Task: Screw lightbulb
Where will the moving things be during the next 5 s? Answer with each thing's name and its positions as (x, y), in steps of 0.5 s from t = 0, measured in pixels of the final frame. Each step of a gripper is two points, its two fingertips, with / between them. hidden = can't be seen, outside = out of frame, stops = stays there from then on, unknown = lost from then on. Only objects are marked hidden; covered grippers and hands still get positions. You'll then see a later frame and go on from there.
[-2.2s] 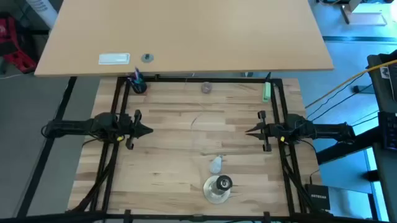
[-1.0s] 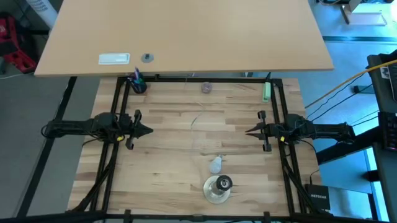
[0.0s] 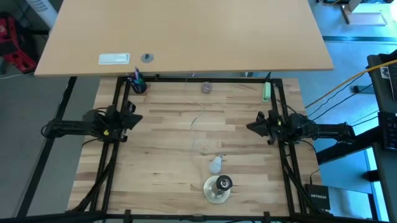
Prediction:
white light bulb: (216, 165) (216, 165) (216, 165) (216, 165) (216, 165) (213, 159) (217, 138) (225, 110) (224, 116) (223, 118) (221, 119)
robot's left gripper: (143, 117)/(143, 117) (161, 119)/(161, 119) (176, 122)/(176, 122) (179, 118)/(179, 123) (179, 118)/(179, 124) (179, 118)/(179, 124) (180, 105)/(180, 113) (196, 88)/(198, 102) (221, 113)/(220, 129) (223, 107)/(221, 123) (220, 111)/(218, 126)
robot's right gripper: (246, 126)/(246, 125) (247, 120)/(246, 119) (231, 137)/(230, 132) (230, 159)/(225, 151) (221, 162)/(216, 154) (218, 159)/(216, 156) (224, 133)/(224, 128) (229, 116)/(229, 112) (229, 123)/(228, 119) (228, 126)/(227, 122) (225, 126)/(224, 122)

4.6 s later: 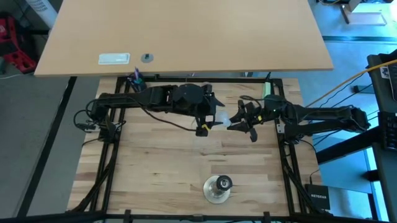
white light bulb: (223, 119) (221, 119) (219, 119) (217, 116) (211, 115) (199, 121) (195, 124) (194, 124) (193, 122) (187, 113) (185, 104)
silver lamp base with black socket: (218, 188) (218, 188) (218, 188) (218, 188) (218, 188) (218, 188) (218, 188) (218, 188) (215, 181) (202, 159) (199, 146)
robot's left gripper: (222, 106)/(221, 122) (220, 111)/(218, 126) (220, 111)/(218, 127) (220, 112)/(218, 125) (209, 107)/(210, 121) (196, 114)/(198, 128) (193, 115)/(195, 130) (193, 116)/(195, 130) (193, 115)/(195, 129) (186, 105)/(188, 118) (182, 94)/(185, 108)
robot's right gripper: (227, 128)/(226, 124) (225, 126)/(224, 122) (225, 126)/(223, 122) (226, 127)/(224, 120) (249, 138)/(243, 127) (243, 170)/(237, 159) (228, 189)/(224, 177) (217, 194)/(214, 183) (211, 183)/(211, 176) (199, 160)/(200, 153) (198, 149)/(198, 143)

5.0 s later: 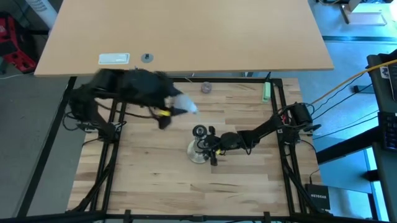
white light bulb: (185, 104) (158, 100) (180, 106) (184, 107) (191, 110) (200, 115) (200, 114) (201, 111) (213, 97) (214, 98) (208, 103)
silver lamp base with black socket: (199, 146) (198, 139) stops
robot's left gripper: (182, 94)/(185, 108) (157, 93)/(161, 106) (184, 97)/(187, 112) (183, 98)/(185, 113) (187, 98)/(189, 113) (200, 105)/(200, 120) (200, 105)/(201, 120) (200, 102)/(201, 117) (186, 87)/(188, 106) (208, 93)/(211, 111) (214, 96)/(216, 115)
robot's right gripper: (198, 149)/(198, 143) (197, 143)/(198, 137) (197, 142)/(198, 136) (202, 145)/(203, 132) (220, 128)/(222, 111) (214, 119)/(214, 103) (206, 122)/(206, 112) (206, 118)/(206, 112) (218, 104)/(218, 98) (211, 109)/(211, 103) (206, 112)/(206, 106)

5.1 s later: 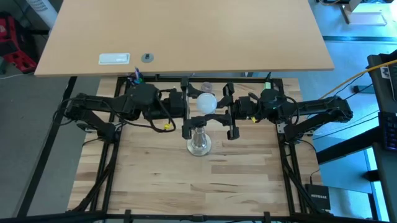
white light bulb: (207, 103) (203, 104) (200, 104) (200, 107) (203, 112) (200, 114) stops
robot's left gripper: (214, 97)/(216, 116) (214, 98)/(216, 110) (203, 95)/(205, 105) (207, 104)/(209, 112) (206, 111)/(208, 119) (205, 114)/(206, 121) stops
robot's right gripper: (205, 112)/(205, 106) (205, 113)/(205, 104) (218, 119)/(218, 103) (213, 129)/(213, 115) (213, 128)/(213, 115) (213, 125)/(213, 111) (204, 114)/(204, 97) (195, 117)/(196, 101) (196, 118)/(196, 102) (195, 119)/(195, 103) (196, 115)/(198, 100)

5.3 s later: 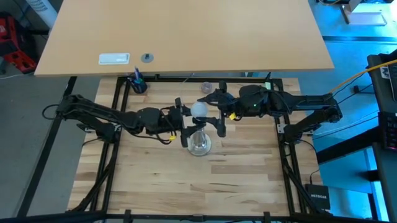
robot's left gripper: (203, 115)/(205, 126) (192, 108)/(194, 122) (193, 98)/(196, 112) (199, 98)/(202, 112) (199, 98)/(202, 112) (199, 98)/(202, 112) (199, 97)/(202, 111) (199, 99)/(202, 112) (199, 101)/(202, 115) (199, 104)/(201, 118) (198, 104)/(201, 118)
robot's right gripper: (197, 115)/(198, 99) (197, 116)/(198, 100) (197, 116)/(198, 100) (197, 116)/(198, 101) (198, 115)/(200, 99) (199, 118)/(200, 102) (202, 118)/(201, 102) (203, 119)/(202, 103) (213, 118)/(214, 103) (199, 125)/(199, 110) (196, 123)/(196, 112)

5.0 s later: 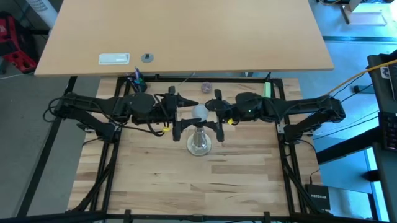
robot's left gripper: (198, 104)/(201, 118) (196, 101)/(199, 115) (192, 96)/(193, 113) (206, 103)/(207, 121) (203, 103)/(205, 117) (202, 103)/(205, 116) (202, 103)/(204, 116) (202, 103)/(204, 116) (202, 103)/(204, 116) (202, 102)/(204, 116) (203, 109)/(204, 122)
robot's right gripper: (196, 123)/(196, 112) (196, 122)/(196, 114) (196, 121)/(196, 114) (196, 121)/(196, 113) (196, 122)/(196, 112) (210, 129)/(209, 111) (216, 142)/(216, 127) (201, 136)/(204, 124) (196, 133)/(200, 121) (192, 132)/(194, 124) (198, 143)/(198, 137)

